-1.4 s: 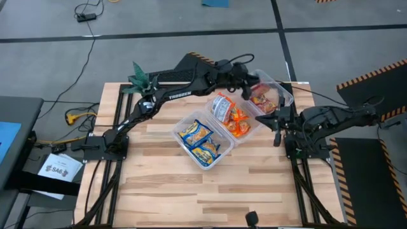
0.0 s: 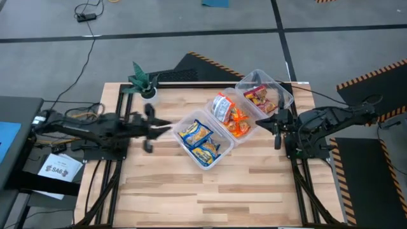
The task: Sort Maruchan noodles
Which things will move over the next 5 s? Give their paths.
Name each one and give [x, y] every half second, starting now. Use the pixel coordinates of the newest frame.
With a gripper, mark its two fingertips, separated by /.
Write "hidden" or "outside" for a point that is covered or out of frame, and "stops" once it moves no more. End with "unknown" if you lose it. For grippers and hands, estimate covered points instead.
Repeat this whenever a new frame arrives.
robot's left gripper: [174, 123]/[174, 126] [155, 129]/[155, 129] [155, 131]/[155, 131] [155, 131]/[155, 131] [156, 131]/[156, 131] [160, 137]/[160, 137] [160, 142]/[160, 142] stops
robot's right gripper: [256, 123]/[256, 122] [255, 124]/[255, 123] [260, 128]/[261, 127] [257, 132]/[257, 131] [258, 130]/[258, 130] [255, 134]/[255, 134] stops

